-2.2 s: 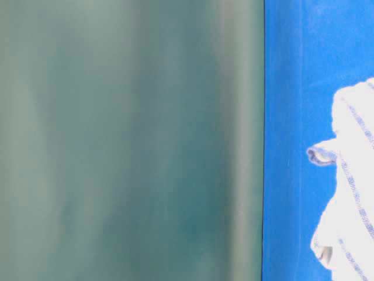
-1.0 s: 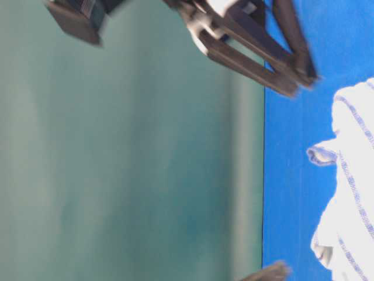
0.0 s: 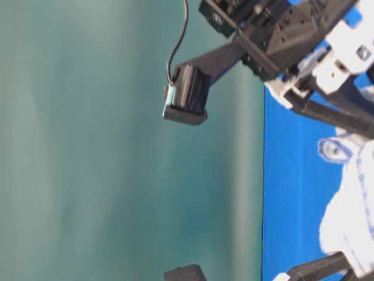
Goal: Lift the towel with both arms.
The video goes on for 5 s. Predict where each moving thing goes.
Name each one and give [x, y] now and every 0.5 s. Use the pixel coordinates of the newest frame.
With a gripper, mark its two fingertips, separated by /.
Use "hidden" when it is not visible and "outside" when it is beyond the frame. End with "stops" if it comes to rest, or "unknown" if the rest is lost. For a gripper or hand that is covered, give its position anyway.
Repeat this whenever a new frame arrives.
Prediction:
white towel with blue stripes: [355, 190] [336, 199] [226, 196] [125, 184] [63, 173] [196, 167] [339, 167] [339, 167] [339, 169] [338, 168] [294, 166]
right gripper: [373, 138]/[373, 129] [348, 145]/[352, 142] [218, 127]/[223, 124] [102, 113]/[108, 110] [33, 105]/[39, 102] [32, 105]/[47, 102] [113, 98]/[123, 95] [257, 104]/[274, 101] [338, 119]/[366, 117] [355, 118]/[370, 116] [295, 116]/[300, 113]
left gripper: [343, 255]/[373, 266] [329, 258]/[343, 261] [211, 250]/[216, 254] [103, 236]/[109, 241] [38, 220]/[48, 226] [28, 224]/[50, 219] [114, 223]/[125, 228] [261, 213]/[283, 229] [356, 211]/[373, 229] [364, 212]/[373, 221] [300, 214]/[306, 218]

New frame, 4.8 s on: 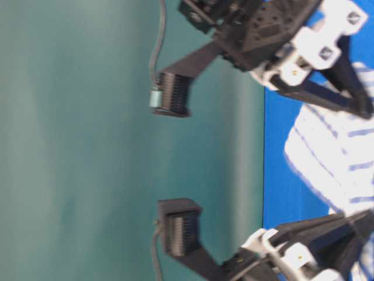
white towel with blue stripes: [338, 167] [224, 164] [80, 151] [74, 132] [125, 75] [312, 66] [343, 64] [343, 64] [343, 61] [341, 64] [265, 98]
right gripper: [366, 118]/[372, 115] [179, 114]/[183, 111] [15, 105]/[20, 103] outside outside [60, 79]/[70, 75] [165, 44]/[176, 35] outside outside outside [174, 72]/[179, 68]
left gripper: [368, 212]/[373, 215] [190, 217]/[196, 222] [25, 214]/[30, 219] outside outside [58, 210]/[68, 214] [184, 166]/[199, 169] [306, 139]/[337, 137] [354, 128]/[364, 129] [366, 134]/[372, 137] [225, 171]/[231, 176]

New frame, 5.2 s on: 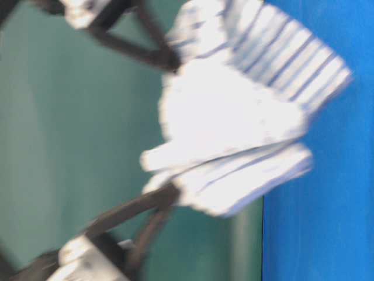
white towel with blue stripes: [237, 111] [133, 132] [49, 149] [173, 160] [338, 174] [338, 174] [338, 175] [338, 178] [339, 180] [265, 173] [178, 165]
right gripper: [174, 72]/[179, 68] outside outside outside outside [128, 135]/[143, 129] [305, 152]/[312, 152] [373, 158]/[373, 162] [373, 169]/[373, 169] outside outside
left gripper: [173, 184]/[178, 190] outside outside outside outside [131, 248]/[139, 253] [275, 266]/[287, 273] [356, 271]/[373, 280] [372, 276]/[373, 280] outside outside

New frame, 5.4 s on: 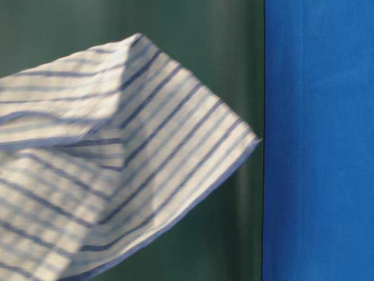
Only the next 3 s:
white towel with blue stripes: [102, 158] [176, 160] [290, 167] [340, 170] stops
right gripper: outside outside outside outside [59, 96]/[75, 92] [178, 95]/[192, 92] [273, 106]/[295, 103]
left gripper: outside outside outside outside [61, 253]/[71, 259] [155, 251]/[169, 259] [238, 255]/[260, 269]

